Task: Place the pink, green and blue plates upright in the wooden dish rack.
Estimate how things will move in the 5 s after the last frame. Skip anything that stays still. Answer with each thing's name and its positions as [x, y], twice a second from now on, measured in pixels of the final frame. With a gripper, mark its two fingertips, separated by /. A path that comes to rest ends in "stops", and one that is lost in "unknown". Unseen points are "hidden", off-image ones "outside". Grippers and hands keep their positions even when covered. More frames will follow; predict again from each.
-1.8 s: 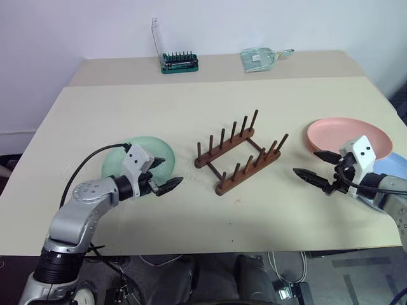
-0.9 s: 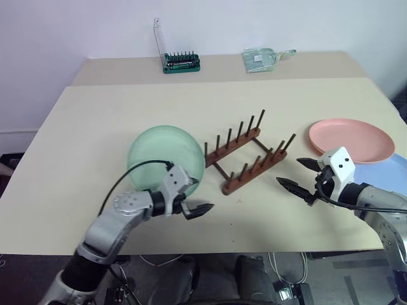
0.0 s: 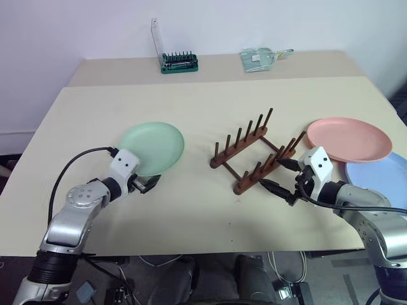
pink plate: [350, 140] [350, 140] [350, 140] [350, 140] [350, 140] [350, 140] [350, 140] [350, 140] [352, 139] [361, 121] [371, 102]
wooden dish rack: [257, 153] [257, 153] [256, 150] [255, 146] [260, 147] [272, 153] [272, 153] [269, 144] [265, 131] stops
left gripper: [141, 163]/[161, 175] [204, 178]/[218, 207] [211, 174]/[221, 196] [217, 171]/[225, 184] [226, 167]/[231, 176] [224, 172]/[226, 182] [237, 179]/[239, 185] [242, 171]/[245, 174] [231, 159]/[233, 161] [233, 161]/[236, 163] [236, 162]/[238, 164]
right gripper: [276, 160]/[258, 180] [293, 166]/[274, 185] [291, 168]/[272, 187] [290, 170]/[270, 189] [291, 175]/[270, 194] [303, 188]/[287, 201] [304, 186]/[297, 191] [298, 171]/[296, 174] [310, 159]/[301, 170] [325, 140]/[319, 148] [341, 121]/[336, 126]

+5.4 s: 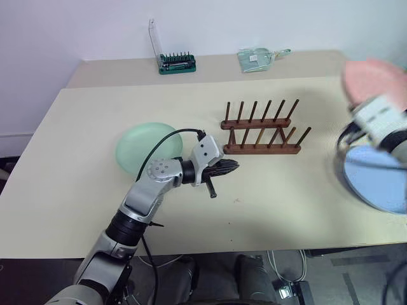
green plate: [149, 149] [149, 149] [149, 149] [149, 149] [141, 151] [144, 153] [151, 154] [179, 132] [202, 100] [226, 68] [249, 55]
pink plate: [379, 88] [348, 76] [319, 88] [309, 105] [296, 106] [298, 107] [303, 108] [302, 108] [298, 107] stops
blue plate: [384, 179] [384, 179] [384, 179] [384, 179] [374, 175] [376, 176] [382, 179] [381, 178] [377, 175] stops
wooden dish rack: [262, 130] [262, 130] [262, 130] [263, 130] [255, 129] [256, 129] [261, 130] [260, 130] [255, 129] stops
left gripper: [238, 163]/[240, 165] [238, 161]/[239, 164] [238, 160]/[239, 163] [237, 161]/[239, 164] [129, 120]/[150, 121] [110, 127]/[126, 128] [119, 148]/[124, 150] [117, 126]/[124, 127] [90, 96]/[105, 93] [63, 66]/[86, 59] [130, 111]/[150, 117]
right gripper: [354, 105]/[350, 109] [345, 72]/[341, 74] [328, 66]/[325, 68] [341, 55]/[334, 57] [280, 98]/[271, 120] [254, 122]/[244, 148] [241, 138]/[231, 161] [237, 127]/[226, 151] [234, 112]/[226, 127] [232, 98]/[226, 102] [250, 77]/[244, 80]

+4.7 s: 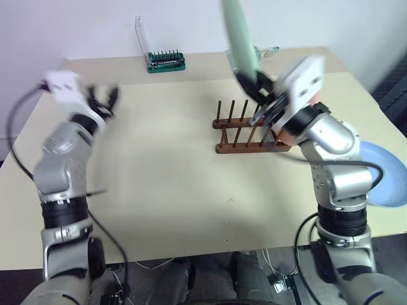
green plate: [239, 33] [256, 69] [264, 100] [265, 108] [269, 109] [269, 109] [266, 107] [265, 107] [259, 107] stops
pink plate: [295, 106] [295, 106] [294, 106] [297, 107] [301, 109] [300, 109] [297, 107] [296, 107] [288, 105] stops
blue plate: [376, 174] [375, 174] [373, 173] [376, 175] [380, 178] [379, 177] [393, 129] [271, 24] [250, 65] [233, 69] [226, 88]
left gripper: [91, 86]/[116, 86] [155, 127]/[172, 137] [194, 151]/[207, 167] [196, 152]/[207, 167] [205, 155]/[214, 173] [215, 163]/[221, 184] [211, 161]/[219, 181] [186, 144]/[196, 161] [182, 145]/[193, 161] [181, 145]/[191, 161] [184, 147]/[194, 164]
right gripper: [240, 70]/[234, 73] [256, 82]/[251, 84] [267, 92]/[259, 94] [294, 95]/[272, 104] [360, 138]/[333, 160] [353, 175]/[347, 183] [368, 144]/[364, 150] [266, 23]/[259, 25] [250, 50]/[245, 52] [235, 49]/[230, 50] [227, 68]/[222, 69]

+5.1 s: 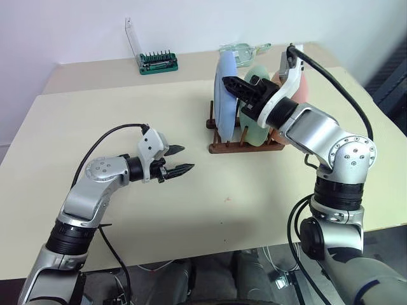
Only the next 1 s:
blue plate: [226, 97] [226, 107] [228, 107]
left gripper: [185, 148]/[195, 165] [184, 151]/[194, 168] [167, 155]/[178, 168]
right gripper: [226, 77]/[222, 78] [240, 70]/[216, 76] [324, 155]/[303, 175]

